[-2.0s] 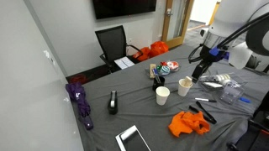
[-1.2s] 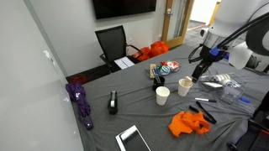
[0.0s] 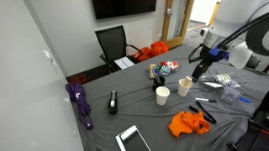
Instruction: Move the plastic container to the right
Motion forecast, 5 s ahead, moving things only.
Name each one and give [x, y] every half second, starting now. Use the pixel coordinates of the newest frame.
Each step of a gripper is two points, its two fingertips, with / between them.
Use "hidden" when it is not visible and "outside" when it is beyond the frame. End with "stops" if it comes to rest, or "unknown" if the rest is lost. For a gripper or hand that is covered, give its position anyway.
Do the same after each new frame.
gripper: [202, 71]/[194, 81] [202, 71]/[194, 81] [202, 71]/[194, 81] [202, 71]/[194, 81] [202, 71]/[194, 81] [203, 71]/[194, 80] [201, 69]/[188, 74] [191, 68]/[176, 68] [182, 67]/[169, 63] [175, 63]/[165, 56] [174, 63]/[164, 56]

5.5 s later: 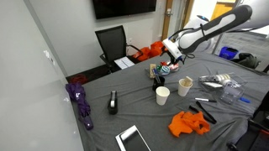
gripper: [169, 65]/[161, 56] [170, 69]/[164, 60] [170, 72]/[164, 64] [170, 74]/[164, 67] [171, 76]/[164, 69] [167, 76]/[161, 70] [166, 77]/[160, 70] [166, 77]/[160, 71] [166, 77]/[160, 72] [164, 77]/[162, 75] [163, 76]/[163, 76]

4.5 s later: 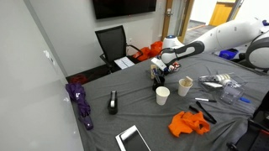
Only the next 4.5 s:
clear plastic container with ornaments: [163, 70] [164, 70] [167, 70] [173, 70] [178, 70] [183, 71] [185, 71] [188, 71] stops
gripper: [164, 77]/[162, 75] [163, 76]/[163, 76] [166, 75]/[166, 75] [173, 75]/[173, 75] [180, 76]/[180, 76] [187, 77]/[187, 77] [191, 77]/[190, 77] [194, 77]/[194, 76] [197, 74]/[191, 71] [197, 71]/[187, 66]

